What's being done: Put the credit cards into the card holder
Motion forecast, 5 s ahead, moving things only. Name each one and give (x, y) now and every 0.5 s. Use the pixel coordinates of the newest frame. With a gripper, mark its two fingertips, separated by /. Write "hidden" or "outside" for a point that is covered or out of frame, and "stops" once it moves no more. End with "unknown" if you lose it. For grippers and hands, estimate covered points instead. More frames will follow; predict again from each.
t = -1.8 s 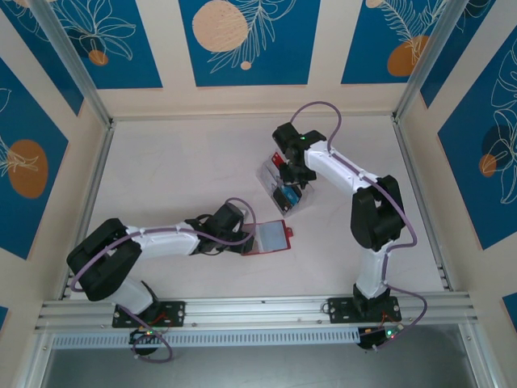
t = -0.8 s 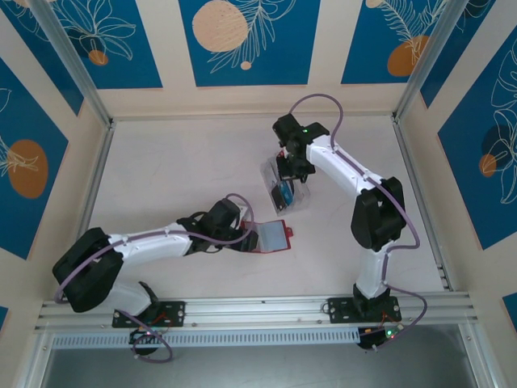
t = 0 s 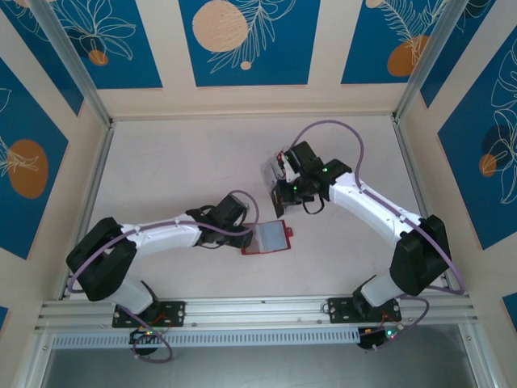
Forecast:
black credit card: (277, 202) (271, 212) (265, 218) (262, 219) (262, 221) (262, 221) (261, 226) (261, 231) (261, 235) (259, 238) (251, 238)
robot's right gripper: (280, 198)/(280, 198) (272, 210)/(272, 210) (268, 215)/(269, 215) (263, 216)/(264, 216) (267, 217)/(267, 217) (265, 218)/(265, 218) (264, 221)/(264, 222) (264, 227)/(265, 227) (265, 233)/(266, 233) (265, 235)/(265, 236) (257, 237)/(257, 237)

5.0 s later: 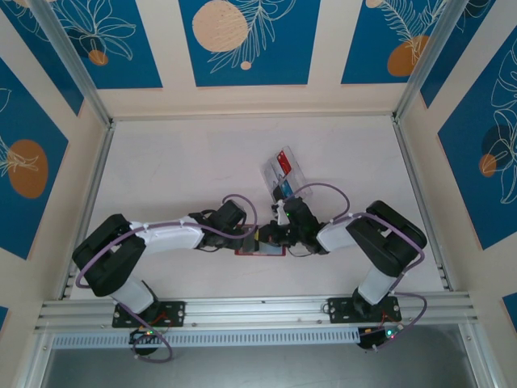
robot's right gripper: (256, 237)/(257, 237) (252, 236)/(253, 236) (251, 241)/(256, 242) (257, 237)/(259, 238) (256, 242)/(257, 242) (255, 244)/(256, 244) (263, 232)/(268, 231) (268, 233)/(273, 231) (268, 232)/(275, 231) (273, 230)/(280, 228) (271, 228)/(278, 226)

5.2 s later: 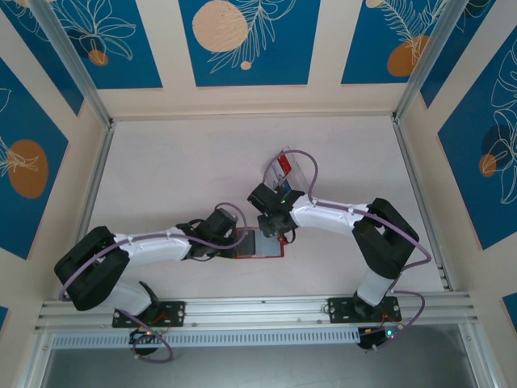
robot's left gripper: (232, 247)/(234, 247) (231, 247)/(234, 247) (232, 247)/(234, 247) (232, 247)/(235, 247) (232, 247)/(235, 247) (223, 248)/(229, 248) (218, 245)/(230, 246) (223, 243)/(236, 244) stops
robot's right gripper: (270, 228)/(277, 226) (270, 231)/(276, 229) (272, 230)/(273, 230) (261, 229)/(261, 229) (240, 226)/(245, 227) (249, 220)/(253, 220) (239, 240)/(241, 240) (257, 213)/(261, 213) (288, 186)/(294, 186) (290, 190)/(295, 189) (285, 192)/(290, 191)

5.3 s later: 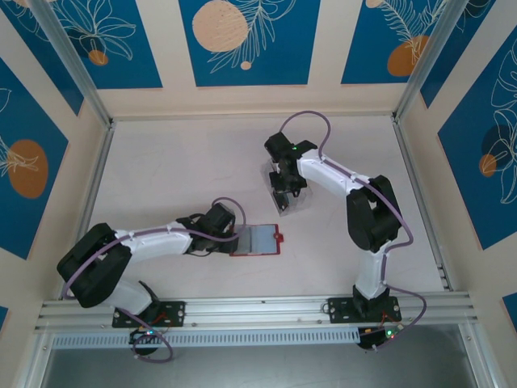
blue credit card: (285, 192) (275, 206) (264, 219) (257, 228) (255, 229) (256, 226) (256, 226) (255, 227) (254, 229) (253, 234) (253, 238)
robot's right gripper: (283, 190)/(287, 190) (285, 192)/(286, 191) (278, 187)/(279, 187) (255, 229)/(256, 229) (257, 228)/(257, 228) (260, 225)/(260, 225) (259, 226)/(259, 226) (258, 226)/(258, 226) (257, 229)/(257, 229) (255, 235)/(255, 235) (256, 238)/(257, 238)

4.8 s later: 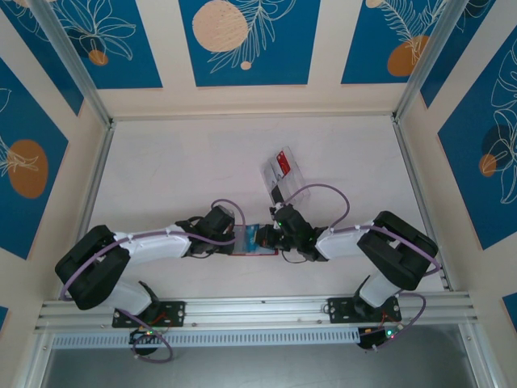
blue credit card: (253, 238) (253, 238) (251, 239) (246, 240) (241, 240) (241, 241) (242, 242) stops
robot's right gripper: (256, 237)/(256, 237) (256, 239)/(256, 239) (256, 240)/(256, 240) (252, 240)/(252, 240) (243, 240)/(244, 240) (249, 247)/(255, 247) (252, 241)/(253, 241) (251, 249)/(252, 249) (252, 242)/(253, 242) (253, 229)/(254, 228) (260, 236)/(265, 234)

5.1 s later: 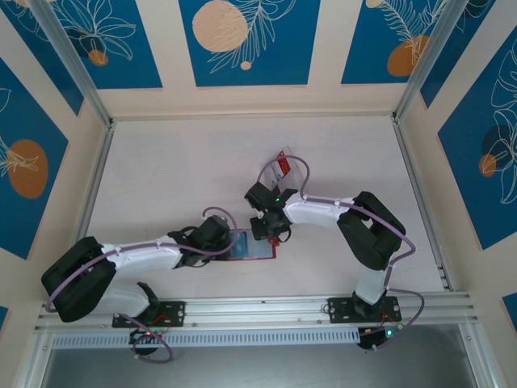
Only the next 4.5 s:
robot's left gripper: (225, 248)/(227, 249) (225, 248)/(227, 248) (225, 248)/(227, 249) (225, 248)/(227, 248) (225, 248)/(227, 249) (225, 248)/(227, 249) (225, 248)/(227, 249) (225, 248)/(227, 248) (220, 249)/(225, 249) (211, 248)/(223, 249)
robot's right gripper: (259, 235)/(265, 234) (258, 235)/(266, 233) (264, 234)/(271, 231) (263, 231)/(270, 228) (261, 233)/(268, 231) (262, 233)/(262, 233) (261, 234)/(262, 234) (241, 236)/(243, 235) (232, 229)/(238, 229) (240, 240)/(243, 240)

